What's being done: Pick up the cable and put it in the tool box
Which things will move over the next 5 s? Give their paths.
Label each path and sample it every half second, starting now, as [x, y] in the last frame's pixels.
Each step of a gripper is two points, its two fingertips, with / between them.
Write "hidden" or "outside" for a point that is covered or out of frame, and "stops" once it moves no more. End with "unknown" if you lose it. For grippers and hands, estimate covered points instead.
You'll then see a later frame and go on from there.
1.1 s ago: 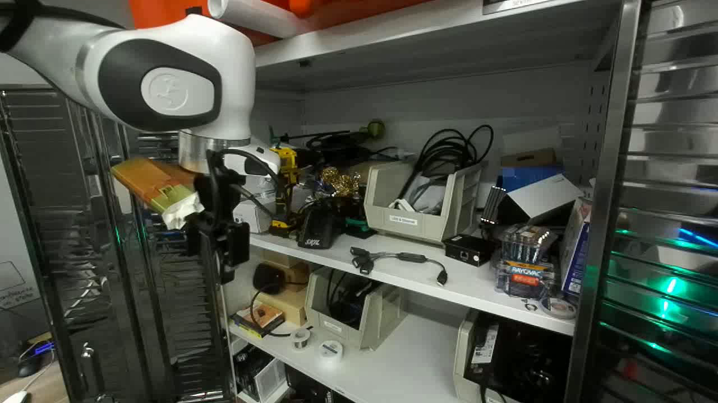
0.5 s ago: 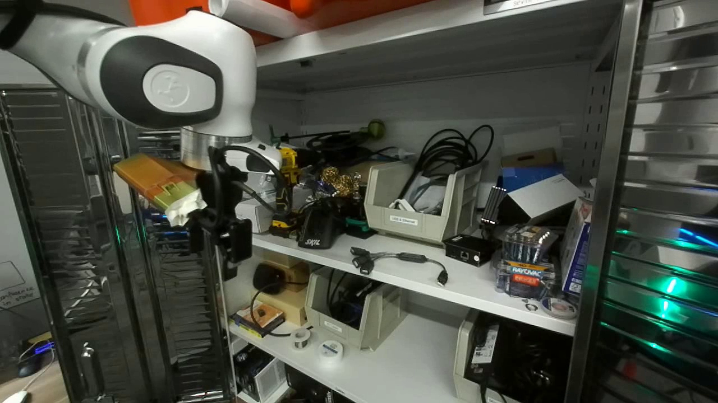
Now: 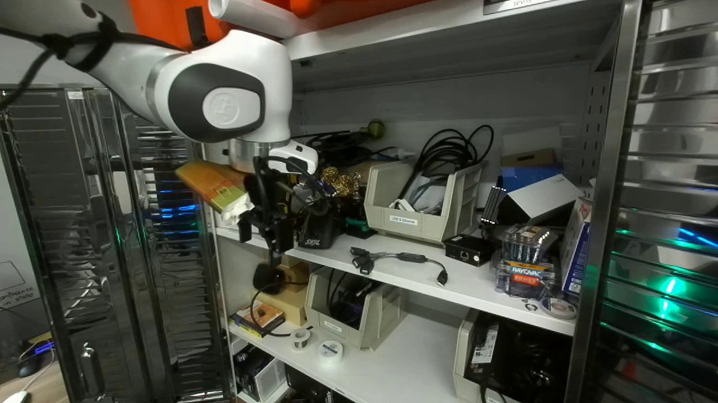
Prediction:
black USB cable: [397, 261] [397, 261] [397, 261] [397, 261] [397, 261] [397, 261] [398, 260] [401, 258] [391, 242] [391, 219] [401, 189]
gripper: [275, 264]/[247, 241] [323, 251]/[301, 231] [356, 243]/[336, 224] [377, 259]/[358, 239] [395, 254]/[374, 237] [395, 261]/[374, 245] [393, 264]/[381, 255] [385, 260]/[383, 258] [373, 247]/[371, 246] [376, 219]/[374, 218] [389, 188]/[388, 186]

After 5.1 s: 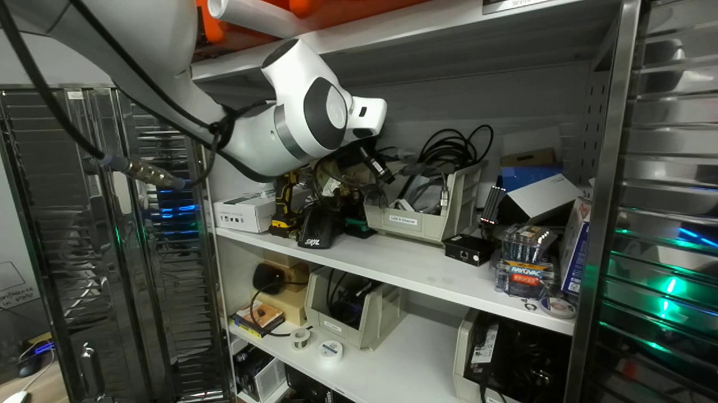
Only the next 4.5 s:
black USB cable: [404, 180] [408, 159] [407, 148] [414, 158] [419, 174] [411, 203] stops
gripper: [391, 181]/[389, 179] [396, 161]/[394, 159] [396, 149]/[394, 147] [405, 153]/[403, 152] [407, 159]/[397, 151] [410, 150]/[389, 136] [383, 159]/[362, 143] [329, 183]/[311, 165] [295, 203]/[277, 180] [300, 220]/[279, 194]

